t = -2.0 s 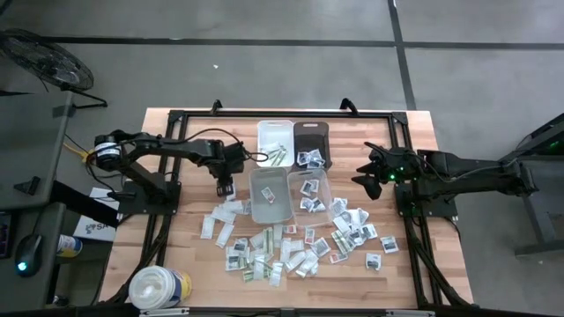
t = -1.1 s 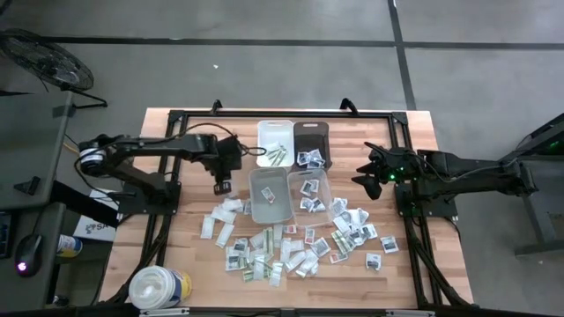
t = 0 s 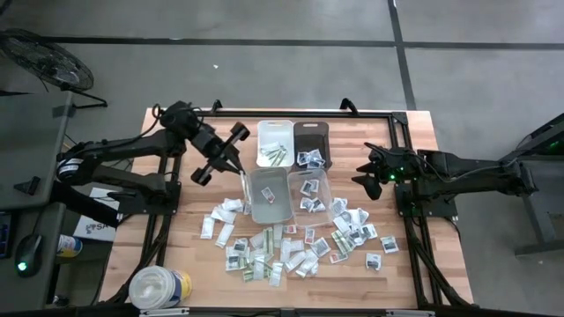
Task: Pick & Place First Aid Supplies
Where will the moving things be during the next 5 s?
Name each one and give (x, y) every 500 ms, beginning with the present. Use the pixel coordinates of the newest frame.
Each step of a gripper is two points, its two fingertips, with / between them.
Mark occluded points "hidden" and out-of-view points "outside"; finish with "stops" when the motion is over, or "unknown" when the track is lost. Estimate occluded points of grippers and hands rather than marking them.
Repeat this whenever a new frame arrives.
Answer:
long green-print bandage packet: (246, 185) (256, 170) (266, 156) (267, 152) stops
robot's left gripper: (245, 171)/(245, 171) (282, 144)/(282, 144) (270, 143)/(270, 143) (269, 144)/(270, 145) (268, 143)/(270, 146) (228, 161)/(230, 166) (209, 191)/(212, 197) (208, 211)/(213, 215) (203, 213)/(206, 218) stops

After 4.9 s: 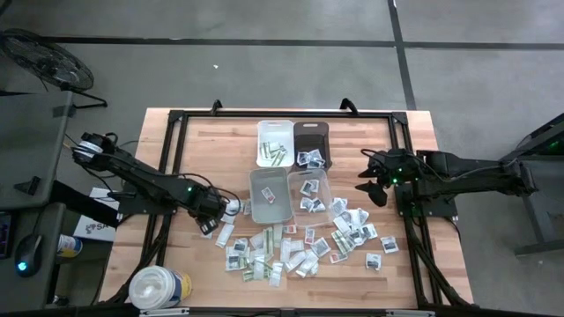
long white bandage packet: (208, 226) (209, 225) (210, 225) (226, 200) (242, 174) (256, 152) (267, 140) (272, 144) (271, 152) stops
robot's left gripper: (204, 214)/(206, 218) (205, 216)/(205, 216) (209, 215)/(209, 215) (226, 201)/(226, 201) (238, 170)/(238, 170) (247, 144)/(247, 144) (259, 134)/(259, 134) (269, 132)/(269, 132) (265, 138)/(265, 139) (258, 138)/(259, 144) (232, 151)/(232, 157)
robot's right gripper: (356, 188)/(359, 177) (356, 188)/(358, 177) (356, 188)/(359, 178) (356, 188)/(359, 178) (356, 187)/(358, 177) (350, 172)/(354, 163) (350, 165)/(357, 157) stops

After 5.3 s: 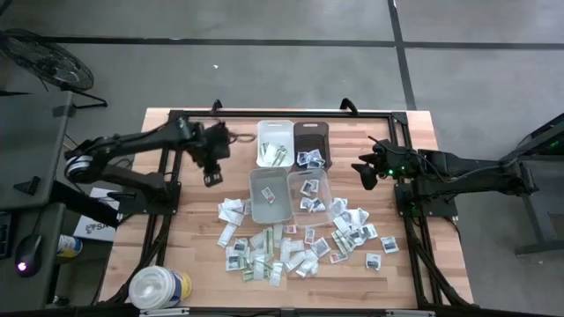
robot's left gripper: (217, 166)/(219, 172) (212, 190)/(216, 194) (222, 192)/(226, 196) (223, 202)/(226, 206) (218, 203)/(221, 208) (217, 202)/(219, 207) (215, 202)/(217, 207) (216, 201)/(217, 207) (216, 203)/(216, 209) stops

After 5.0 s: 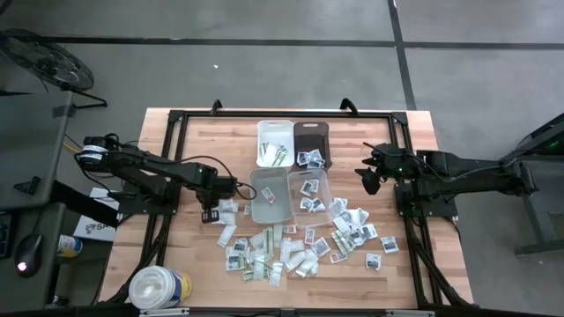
long white bandage packet: (224, 205) (226, 207) (228, 206) (236, 191) (245, 173) (263, 149) (279, 146) (276, 152) (275, 155) stops
robot's left gripper: (213, 206)/(213, 207) (213, 205)/(213, 205) (218, 203)/(218, 203) (220, 197)/(220, 197) (232, 188)/(232, 188) (257, 141)/(257, 141) (269, 147)/(269, 147) (268, 145)/(269, 149) (239, 155)/(239, 162) (238, 186)/(236, 193) (246, 200)/(244, 212)

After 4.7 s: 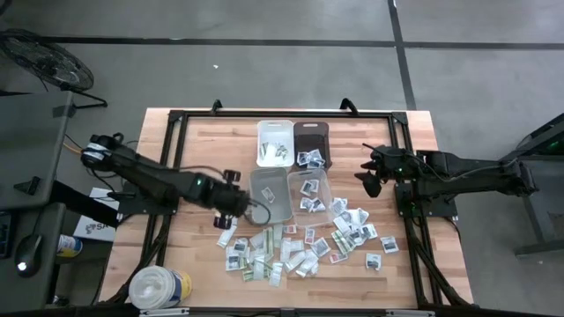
small red-print bandage packet: (248, 207) (248, 207) (248, 207) (247, 207) (246, 206) (244, 203) (241, 197) (242, 195) (247, 190) (260, 185) (277, 191)
robot's left gripper: (243, 195)/(241, 202) (247, 201)/(246, 215) (251, 205)/(248, 218) (251, 210)/(249, 218) (247, 218)/(247, 219) (246, 219)/(246, 219) (241, 211)/(241, 211) (241, 205)/(241, 205) (245, 196)/(245, 196) (257, 185)/(257, 185) (271, 189)/(271, 189)

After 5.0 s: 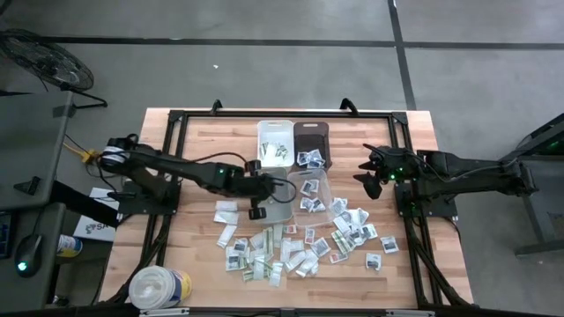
small red-print bandage packet: (277, 191) (277, 203) stops
long white bandage packet: (227, 206) (227, 206) hidden (227, 206) (227, 206) (227, 206) (227, 206) (229, 206) (228, 205) (230, 202) (237, 188)
robot's left gripper: (271, 189)/(271, 189) (270, 190)/(271, 197) (229, 194)/(230, 202) (206, 194)/(211, 200) (217, 199)/(221, 203) (215, 201)/(223, 205) (218, 208)/(227, 210) (215, 211)/(219, 212) (216, 210)/(216, 210) (223, 200)/(223, 200) (236, 175)/(236, 175)

